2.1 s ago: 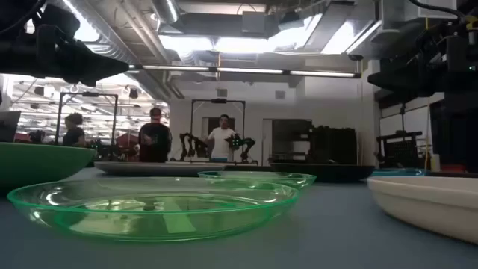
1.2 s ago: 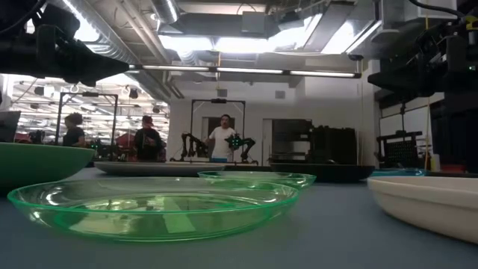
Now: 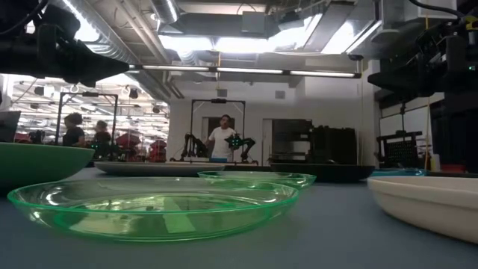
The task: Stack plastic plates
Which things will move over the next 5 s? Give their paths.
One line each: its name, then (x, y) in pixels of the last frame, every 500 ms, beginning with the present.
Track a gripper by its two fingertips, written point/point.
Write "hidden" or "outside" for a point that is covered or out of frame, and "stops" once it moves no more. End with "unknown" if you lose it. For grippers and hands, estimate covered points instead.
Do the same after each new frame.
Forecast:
robot's left gripper: (128, 67)/(128, 67) (129, 66)/(129, 66) (130, 66)/(130, 60) (128, 58)/(129, 43) (136, 43)/(136, 28) (159, 45)/(160, 32) (153, 59)/(150, 46) (86, 104)/(77, 95) (73, 122)/(59, 117) (69, 143)/(54, 144) (70, 163)/(54, 165)

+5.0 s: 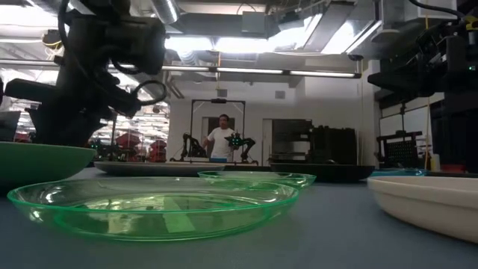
opaque green plate: (11, 164) (15, 161) (28, 160) (28, 161) (34, 160) (49, 147) (60, 102) (94, 100) (137, 111) (172, 120) (170, 127)
robot's left gripper: (70, 163)/(54, 165) (69, 165)/(59, 167) (64, 165)/(61, 165) (61, 165)/(58, 165) (67, 148)/(66, 148) (77, 124)/(77, 124) (81, 105)/(81, 105) (99, 104)/(99, 104) (125, 110)/(125, 110) (129, 115)/(129, 115) (124, 119)/(124, 119)

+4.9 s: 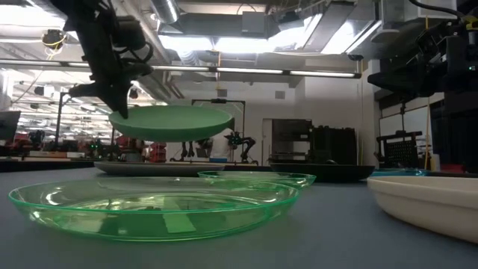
opaque green plate: (171, 123) (166, 140) (163, 147) (161, 154) (161, 156) (161, 158) stops
robot's left gripper: (125, 117)/(125, 117) (120, 130)/(120, 130) (118, 141)/(118, 141) (117, 146)/(118, 145) (117, 145)/(118, 145) (114, 145)/(118, 145) (113, 145)/(118, 145) (113, 145)/(118, 145) (116, 145)/(121, 145) (135, 141)/(139, 141) (172, 126)/(176, 124)
robot's right gripper: (371, 83)/(371, 83) (371, 83)/(371, 83) (371, 83)/(371, 83) (371, 83)/(371, 83) (371, 83)/(371, 83) (371, 83)/(371, 83) (371, 83)/(371, 83) (371, 83)/(371, 83) (369, 83)/(369, 84) (370, 70)/(369, 81) (363, 72)/(366, 82)

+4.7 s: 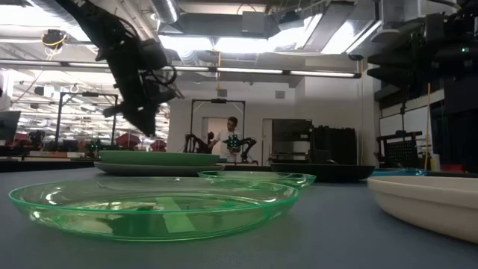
black plate: (322, 173) (322, 173) (322, 173) (322, 173) (322, 173) (322, 173) (320, 173) (318, 173) (316, 173) (315, 172) (311, 170)
robot's left gripper: (152, 136)/(156, 135) (181, 121)/(184, 120) (192, 117)/(195, 115) (198, 114)/(201, 112) (199, 113)/(202, 111) (199, 113)/(202, 111) (199, 113)/(202, 111) (199, 113)/(202, 111) (199, 113)/(202, 111) (200, 113)/(203, 110) (201, 109)/(205, 107)
robot's right gripper: (370, 63)/(370, 75) (357, 86)/(363, 95) (352, 102)/(363, 108) (354, 139)/(367, 144) (360, 163)/(374, 167) (361, 176)/(375, 179) (354, 177)/(368, 181) (352, 176)/(358, 178) (348, 175)/(348, 175) (344, 173)/(344, 173) (335, 169)/(335, 169)

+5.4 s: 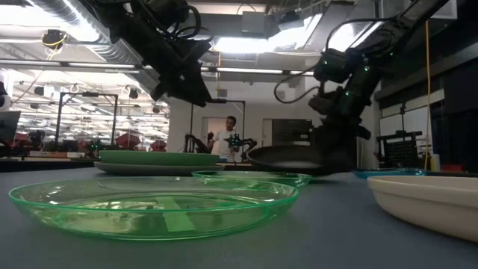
black plate: (298, 161) (274, 127) (263, 107) (258, 102) (257, 106) (254, 109) (251, 109) (242, 107) (227, 104) (201, 114) (183, 129)
robot's left gripper: (206, 105)/(211, 101) (213, 95)/(221, 89) (214, 92)/(223, 85) (215, 100)/(224, 93) (218, 105)/(224, 101) (218, 104)/(220, 103) (216, 105)/(217, 104) (211, 108)/(211, 108) (201, 101)/(201, 101) (168, 110)/(169, 109) (145, 122)/(145, 122)
robot's right gripper: (321, 155)/(321, 155) (299, 127)/(299, 127) (289, 110)/(289, 110) (285, 105)/(285, 105) (285, 105)/(285, 105) (284, 104)/(286, 106) (283, 102)/(286, 106) (288, 104)/(291, 108) (302, 115)/(305, 119) (294, 108)/(296, 111) (293, 100)/(294, 104)

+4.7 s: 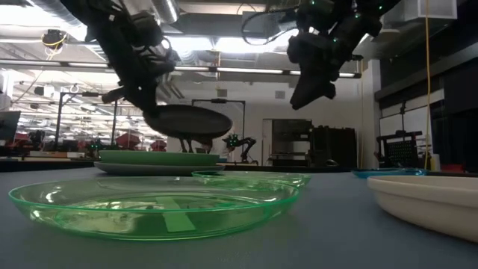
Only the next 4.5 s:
black plate: (188, 122) (179, 133) (171, 143) (166, 147) (161, 147) (160, 148) (160, 148) hidden hidden hidden
robot's left gripper: (156, 117)/(157, 117) (144, 123)/(144, 123) (141, 139)/(141, 139) (138, 142)/(140, 142) (131, 144)/(133, 144) (130, 144)/(133, 144) (130, 144)/(133, 144) (128, 143)/(132, 143) (133, 142)/(140, 142) (163, 134)/(169, 133)
robot's right gripper: (293, 104)/(294, 108) (295, 97)/(295, 101) (296, 95)/(296, 99) (296, 95)/(296, 99) (296, 95)/(296, 99) (296, 95)/(296, 99) (296, 95)/(296, 99) (296, 95)/(296, 99) (300, 97)/(300, 101) (310, 89)/(307, 94)

